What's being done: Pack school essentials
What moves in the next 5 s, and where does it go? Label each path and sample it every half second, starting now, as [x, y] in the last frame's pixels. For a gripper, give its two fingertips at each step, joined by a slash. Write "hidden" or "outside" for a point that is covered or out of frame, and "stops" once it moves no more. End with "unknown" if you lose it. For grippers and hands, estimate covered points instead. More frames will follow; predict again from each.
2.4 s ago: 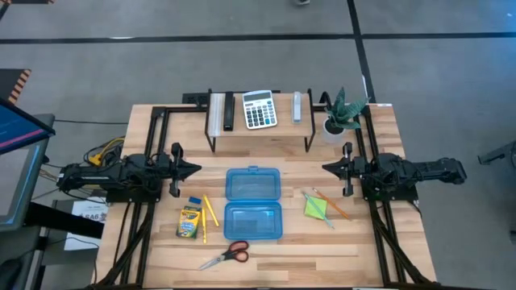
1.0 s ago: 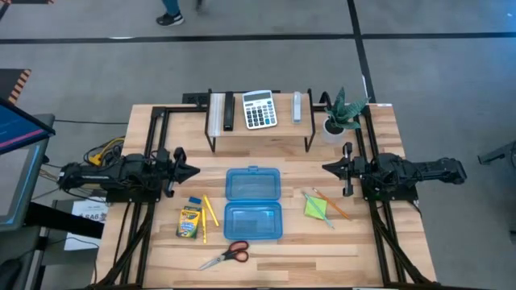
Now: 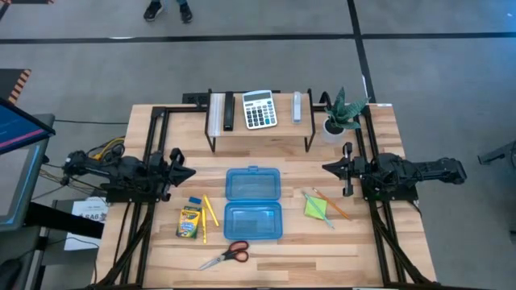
robot's left gripper: [195, 172]/[195, 172] [199, 173]/[199, 173] [203, 176]/[203, 176] [209, 180]/[209, 180] stops
robot's right gripper: [323, 167]/[323, 166] [323, 167]/[323, 166] [323, 167]/[323, 166] [323, 167]/[323, 166] [323, 167]/[323, 166] [323, 167]/[323, 166] [323, 167]/[323, 166] [327, 163]/[327, 162] [336, 155]/[336, 153] [321, 166]/[321, 162] [314, 179]/[314, 175]

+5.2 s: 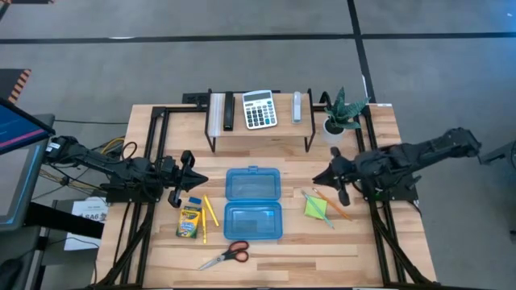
robot's right gripper: [313, 183]/[313, 180] [316, 188]/[316, 184] [319, 195]/[319, 192] [319, 204]/[319, 199] [311, 208]/[312, 196] [305, 202]/[308, 192] [307, 198]/[310, 190] [308, 197]/[309, 193] [309, 194]/[309, 194] [308, 193]/[308, 193] [308, 193]/[310, 188]

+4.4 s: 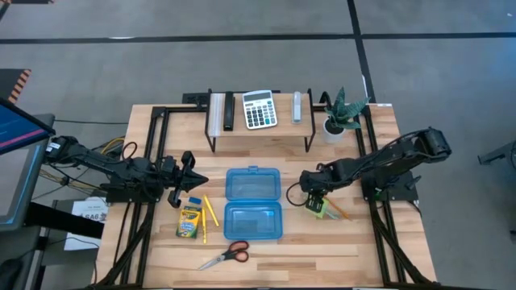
teal pen: [322, 205] [323, 202] [324, 200] [326, 197] [326, 197] [327, 195] [329, 192] [328, 194] stops
orange pencil: [332, 204] [332, 203] [332, 203] [332, 202] [333, 202] [337, 197] [344, 189] [346, 187] stops
robot's right gripper: [309, 193]/[309, 193] [308, 194]/[309, 190] [309, 187]/[313, 180] [310, 184]/[313, 177] [312, 186]/[315, 180] [313, 184]/[314, 184] [310, 183]/[310, 183] [308, 186]/[308, 185] [324, 199]/[326, 193] [341, 206]/[343, 200] [341, 207]/[343, 201]

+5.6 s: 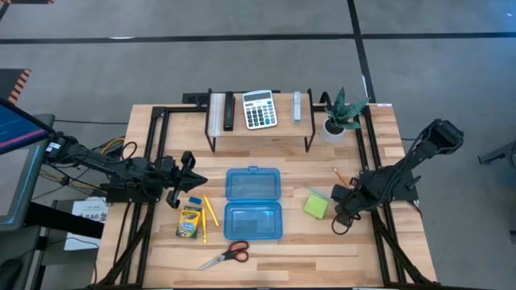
teal pen: [326, 197] [320, 193] [318, 192] [315, 191] [314, 191] [312, 194] [316, 194] [330, 186] [339, 181] stops
robot's right gripper: [341, 204]/[341, 203] [335, 200]/[335, 200] [325, 194]/[325, 193] [302, 182]/[305, 175] [297, 179]/[300, 172] [298, 176]/[298, 176] [298, 174]/[298, 174] [303, 173]/[304, 172] [330, 174]/[334, 170] [331, 174]/[339, 168] [331, 178]/[334, 175]

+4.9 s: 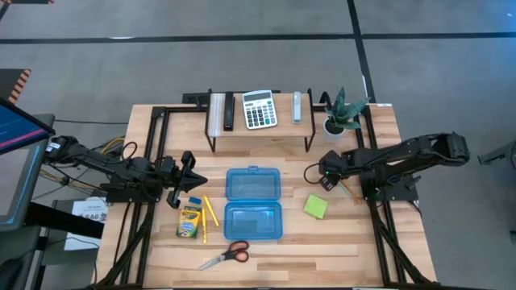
teal pen: [337, 182] [339, 184] [333, 186] [307, 197] [281, 207] [258, 215] [252, 217] stops
orange pencil: [346, 187] [346, 188] [343, 192] [341, 194] stops
robot's right gripper: [331, 178]/[335, 174] [331, 178]/[332, 177] [321, 181]/[322, 181] [291, 189]/[292, 189] [258, 211]/[258, 211] [245, 215]/[245, 213] [247, 216]/[246, 207] [264, 207]/[263, 199] [288, 200]/[288, 193] [306, 195]/[307, 189] [312, 189]/[314, 182]

